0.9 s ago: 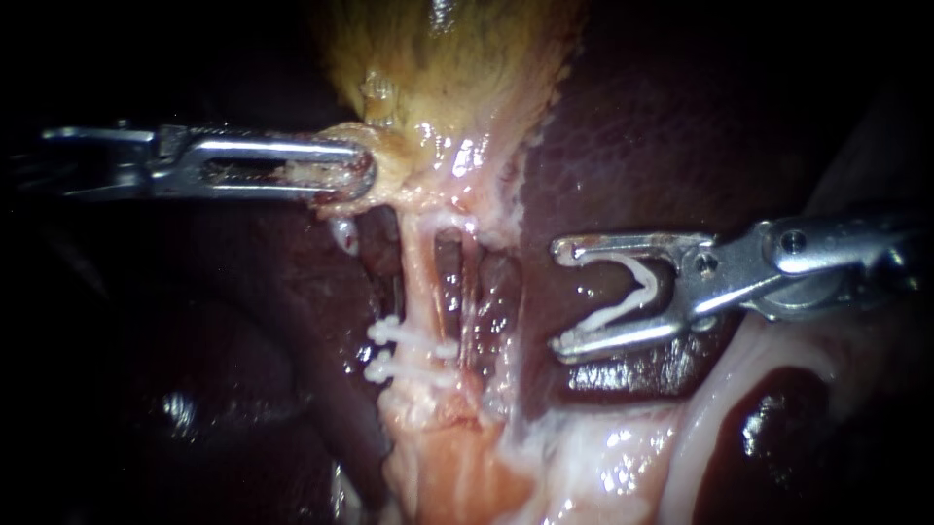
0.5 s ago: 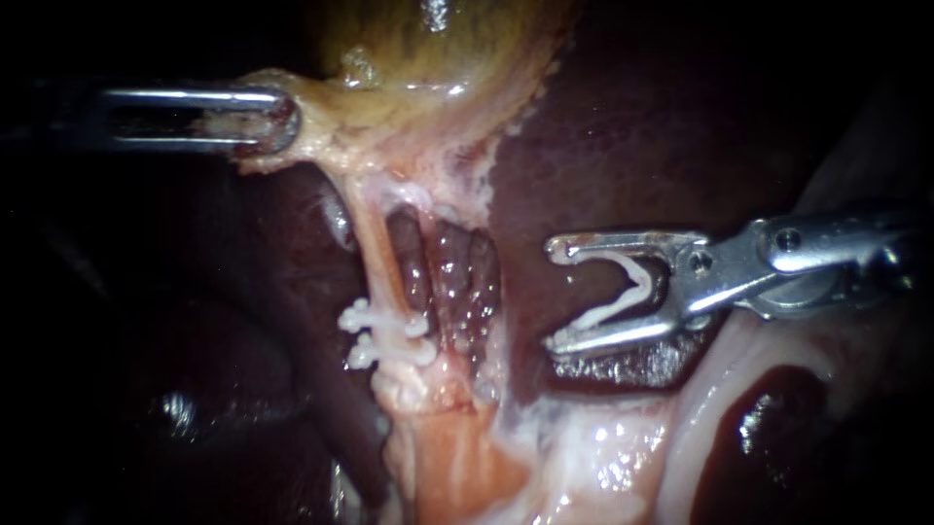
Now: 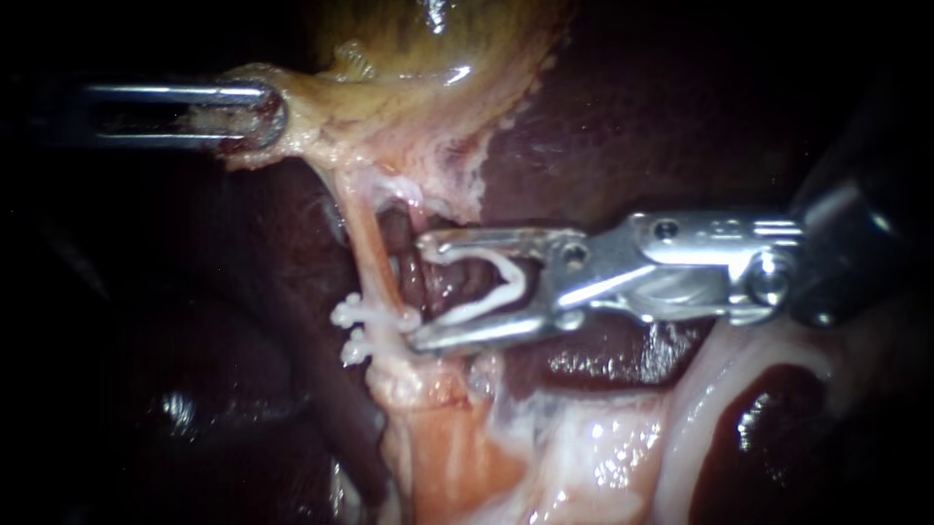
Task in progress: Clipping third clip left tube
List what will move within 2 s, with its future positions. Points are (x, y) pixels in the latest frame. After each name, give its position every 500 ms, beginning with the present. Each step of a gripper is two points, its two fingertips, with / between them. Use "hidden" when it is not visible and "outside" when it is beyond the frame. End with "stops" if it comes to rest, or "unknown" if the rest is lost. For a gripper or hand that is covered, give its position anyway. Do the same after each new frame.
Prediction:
white surgical clip: (480, 284) (428, 260) (368, 242) (354, 229) (349, 219)
right gripper: (419, 245)/(410, 341) (378, 220)/(359, 303) (315, 206)/(295, 289) (299, 206)/(284, 255) (291, 204)/(283, 229)

